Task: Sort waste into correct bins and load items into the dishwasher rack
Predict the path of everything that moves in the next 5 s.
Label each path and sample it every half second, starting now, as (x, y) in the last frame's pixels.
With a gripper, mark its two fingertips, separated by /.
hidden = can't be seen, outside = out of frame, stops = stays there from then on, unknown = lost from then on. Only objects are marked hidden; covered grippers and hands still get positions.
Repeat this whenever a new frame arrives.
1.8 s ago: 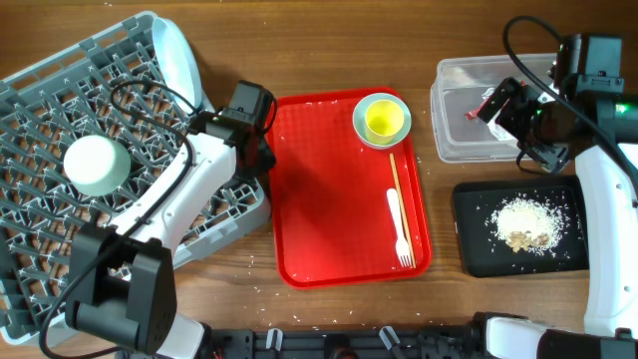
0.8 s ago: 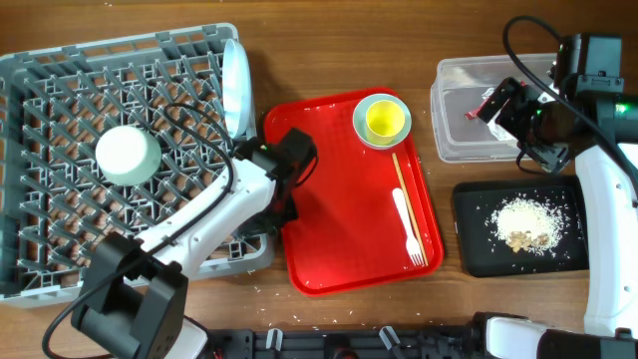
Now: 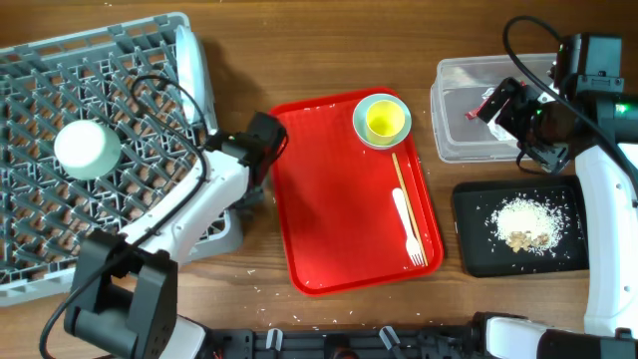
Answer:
grey dishwasher rack: (97, 158) (111, 146) (122, 138) stops
light blue plate: (190, 75) (215, 81) (232, 85) stops
pale green bowl: (88, 150) (104, 138) (117, 129) stops
red tray: (353, 191) (353, 191) (353, 191) (353, 191) (353, 191) (353, 191) (353, 191) (353, 191) (357, 184) (358, 178) (357, 177)
yellow cup: (384, 121) (384, 121) (384, 121) (384, 121) (384, 121) (384, 121) (384, 121) (384, 121) (394, 118) (402, 116) (403, 116)
light blue bowl: (382, 121) (382, 121) (382, 121) (382, 121) (382, 121) (382, 121) (382, 121) (382, 121) (392, 118) (400, 116) (401, 116)
robot's left gripper: (218, 200)/(221, 199) (232, 206)/(235, 206) (219, 196)/(244, 197) (294, 168)/(317, 167) (115, 212)/(153, 172) (120, 243)/(155, 194) (119, 247)/(154, 197) (103, 256)/(141, 203) (104, 259)/(141, 206) stops
robot's right gripper: (485, 109)/(529, 144) (485, 109)/(529, 144) (485, 109)/(529, 144) (485, 109)/(529, 144) (485, 109)/(529, 144) (390, 139)/(435, 148) (311, 210)/(346, 201) (278, 237)/(297, 231) (283, 234)/(287, 234) (279, 207)/(284, 208) (350, 119)/(399, 137)

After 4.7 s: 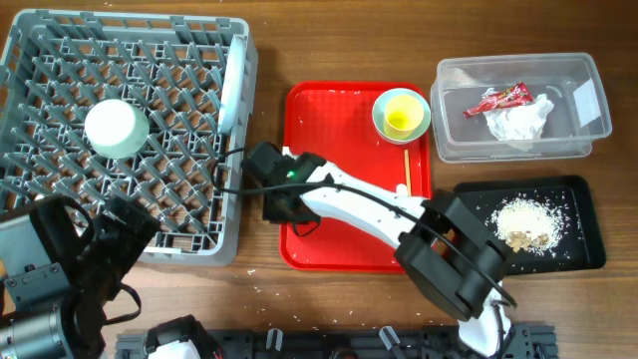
yellow cup: (403, 116) (403, 116) (403, 116) (403, 116) (403, 116) hidden hidden (121, 120) (126, 164) (139, 154) (128, 158)
robot's left gripper: (104, 261)/(142, 208) (104, 261)/(142, 209) (198, 215)/(241, 203) (351, 114)/(382, 119) (417, 113)/(439, 132) (414, 126)/(414, 126) (362, 93)/(362, 93) (95, 101)/(95, 101) (102, 159)/(102, 159) (102, 156)/(102, 156) (99, 162)/(99, 162)
robot's right gripper: (280, 214)/(291, 214) (449, 102)/(494, 136) (517, 93)/(569, 130) stops

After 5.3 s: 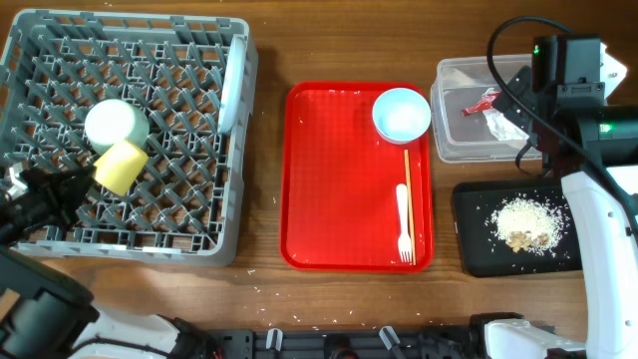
yellow cup: (121, 167) (116, 181) (113, 193) hidden hidden (109, 196) (109, 196) (109, 196) (109, 196) (109, 196) hidden
robot's left gripper: (96, 172)/(96, 172) (86, 171)/(86, 171) (96, 194)/(96, 194) (209, 160)/(219, 153) (384, 215)/(393, 215) (386, 212)/(418, 213) (388, 205)/(410, 206) (372, 215)/(390, 217) (381, 219)/(384, 220) (381, 225)/(383, 226) (333, 207)/(333, 207)

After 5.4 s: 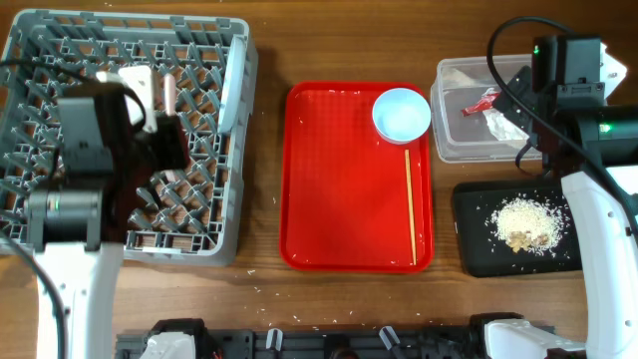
white plastic fork: (170, 128) (210, 136) hidden (213, 143) stops
wooden chopstick: (411, 207) (411, 207) (411, 207) (411, 207) (409, 207) (342, 183) (232, 145) (176, 137) (190, 160) stops
robot's left gripper: (176, 131)/(176, 130) (161, 128)/(208, 124) (230, 148)/(253, 145) (398, 187)/(435, 187) (394, 184)/(417, 187) (393, 190)/(394, 190) (281, 132)/(281, 132) (180, 110)/(189, 110) (205, 90)/(243, 96) (396, 104)/(431, 139) (386, 132)/(412, 168)

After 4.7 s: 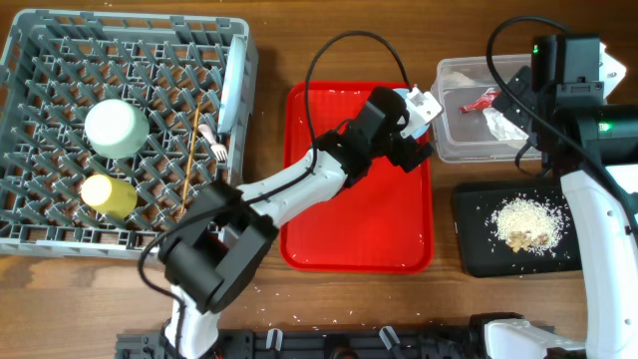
light blue bowl: (401, 116) (383, 125) (356, 154) hidden hidden (359, 140) (177, 69) (66, 56) (90, 43) (131, 35) (126, 51)
robot's left gripper: (404, 103)/(433, 141) (382, 141)/(407, 177) (353, 173)/(381, 208) (365, 188)/(370, 194) (362, 188)/(369, 196) (370, 180)/(370, 180) (197, 61)/(197, 61) (49, 42)/(49, 42) (57, 34)/(57, 34) (137, 14)/(137, 14) (113, 34)/(113, 34)

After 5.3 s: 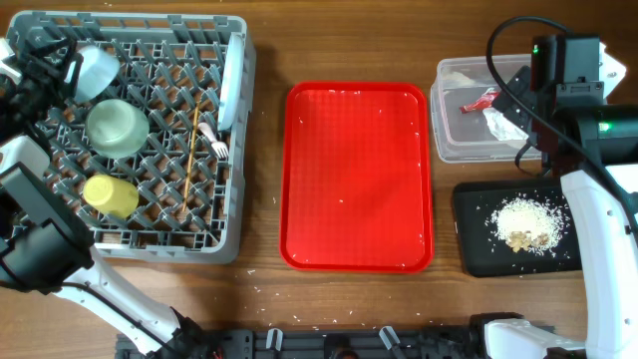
robot's left gripper: (81, 55)/(76, 42) (77, 34)/(77, 34) (170, 3)/(170, 3) (205, 204)/(214, 202) (178, 261)/(232, 249) (194, 211)/(245, 220) (178, 184)/(229, 190) (165, 192)/(215, 189) stops
robot's right gripper: (520, 92)/(572, 130) (520, 93)/(572, 130) (520, 92)/(572, 130) (520, 92)/(572, 130) (520, 92)/(572, 130) (520, 92)/(572, 130) (520, 93)/(572, 130) (520, 92)/(572, 130) (520, 92)/(572, 130) (557, 97)/(611, 144) (573, 166)/outside

